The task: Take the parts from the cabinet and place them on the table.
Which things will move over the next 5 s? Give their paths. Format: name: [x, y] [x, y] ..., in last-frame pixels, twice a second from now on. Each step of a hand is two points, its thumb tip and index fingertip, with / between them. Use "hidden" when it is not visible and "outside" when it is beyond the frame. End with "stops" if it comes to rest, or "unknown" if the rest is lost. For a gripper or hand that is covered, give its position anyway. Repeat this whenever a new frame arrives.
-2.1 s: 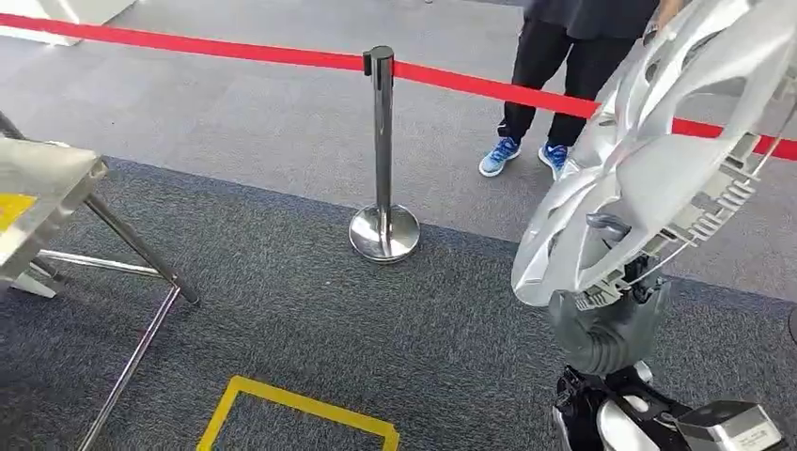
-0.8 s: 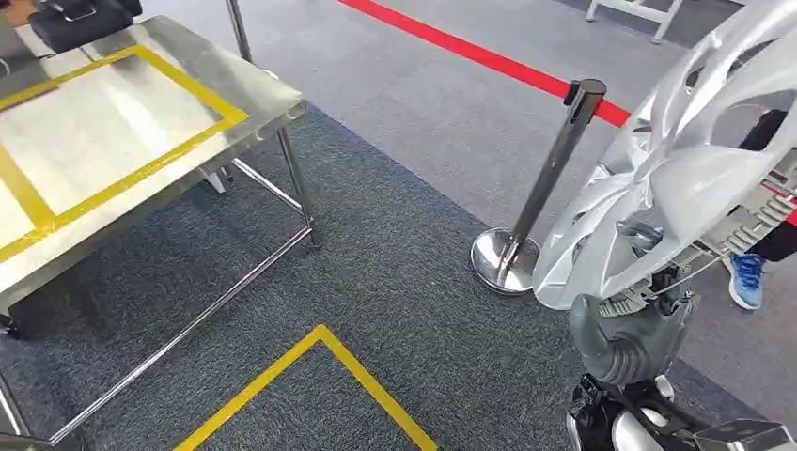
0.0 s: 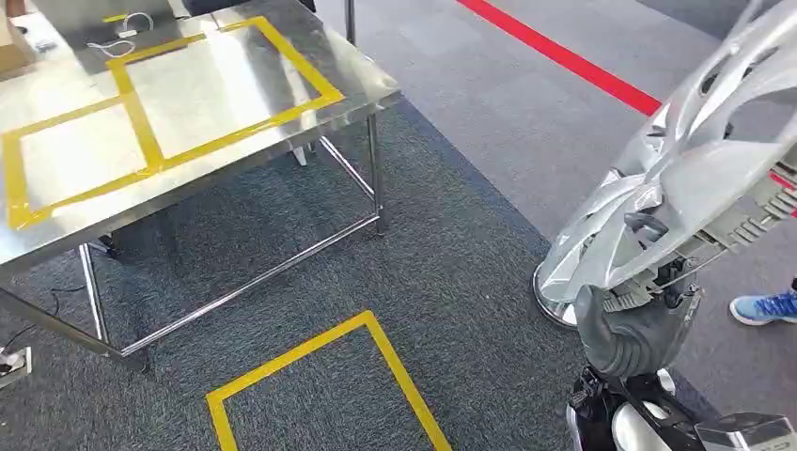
silver plastic hubcap: [687, 150] [691, 150] [687, 148] [682, 145] [676, 143] [682, 143] [718, 154] [730, 157] [734, 166] stops
right robot hand: [588, 287]/[628, 219] [593, 285]/[635, 219] [589, 283]/[629, 217] [585, 277]/[624, 212] [581, 270]/[618, 206] [575, 252]/[614, 194] [615, 196]/[670, 182] [628, 194]/[684, 185] [633, 203]/[688, 194] stops

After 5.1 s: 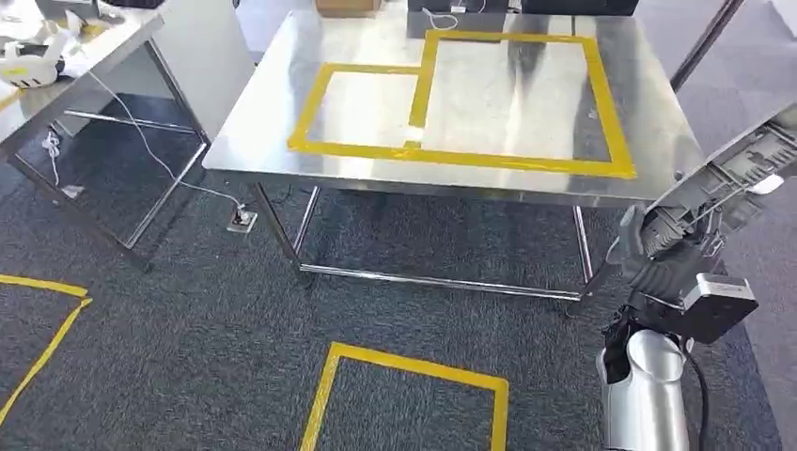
silver plastic hubcap: [737, 171] [753, 155] [769, 140] [773, 142] [773, 148] [772, 154] [769, 157] [753, 147] [616, 182] [569, 197] [559, 200]
right robot hand: [635, 207]/[691, 197] [655, 187]/[709, 179] [676, 167]/[726, 162] [677, 173]/[729, 165] [675, 183]/[729, 173] [677, 188]/[729, 179] [674, 193]/[722, 179] [652, 194]/[685, 160] [564, 217]/[587, 193] [509, 201]/[539, 158] [524, 229]/[620, 135]

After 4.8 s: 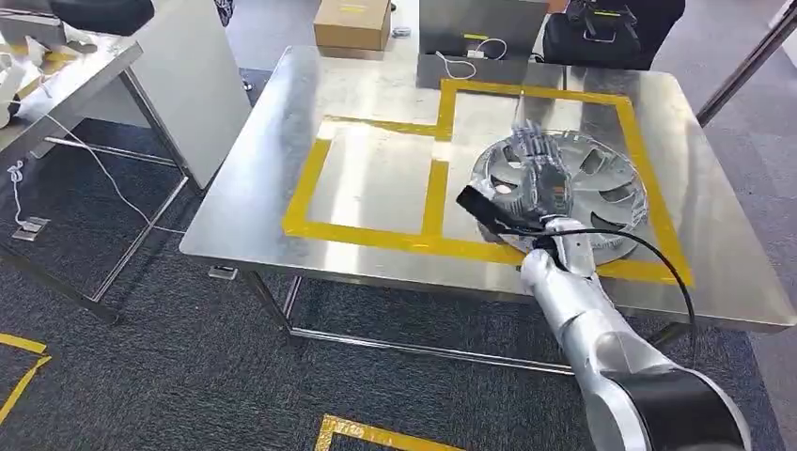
silver plastic hubcap: [559, 201] [559, 198] [559, 201] [563, 202] [554, 202] [550, 199] [551, 189] [548, 167] [543, 141] [538, 115] [530, 95]
right robot hand: [483, 184]/[519, 126] [585, 295]/[772, 150] [545, 447]/[772, 364] [557, 446]/[775, 349] [555, 441]/[746, 328] [552, 436]/[731, 316] [555, 429]/[732, 307] [558, 418]/[727, 294] [559, 407]/[714, 279] [560, 396]/[701, 265] [521, 373]/[613, 263]

